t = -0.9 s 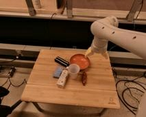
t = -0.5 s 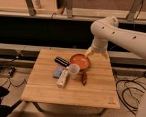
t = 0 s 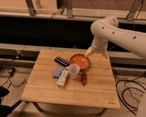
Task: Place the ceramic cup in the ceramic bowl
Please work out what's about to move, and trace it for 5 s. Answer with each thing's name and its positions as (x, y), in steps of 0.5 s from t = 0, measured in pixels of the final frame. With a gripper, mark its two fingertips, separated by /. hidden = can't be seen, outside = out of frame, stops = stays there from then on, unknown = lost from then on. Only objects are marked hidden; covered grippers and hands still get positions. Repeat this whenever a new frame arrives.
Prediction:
translucent white cup: (74, 71) (74, 71) (74, 71) (74, 71) (74, 71) (74, 71) (74, 71) (74, 71) (73, 71) (73, 68) (74, 63)
robot's right gripper: (87, 57)/(104, 58) (87, 57)/(104, 58) (87, 57)/(104, 58) (82, 55)/(99, 54) (76, 56)/(93, 55) (76, 58)/(92, 57) (73, 68)/(88, 66) (73, 70)/(86, 69) (76, 70)/(80, 70) (77, 68)/(78, 68) (80, 61)/(81, 61)

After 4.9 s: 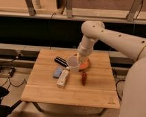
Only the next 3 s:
translucent white cup: (74, 64) (74, 58) (74, 52) (77, 57) (77, 57) (77, 57) (79, 59)
robot's right gripper: (79, 63)/(80, 63) (80, 51)/(81, 51) (79, 51)/(80, 51) (81, 56)/(81, 56) (81, 56)/(82, 56) (78, 55)/(85, 57) (75, 54)/(87, 57)

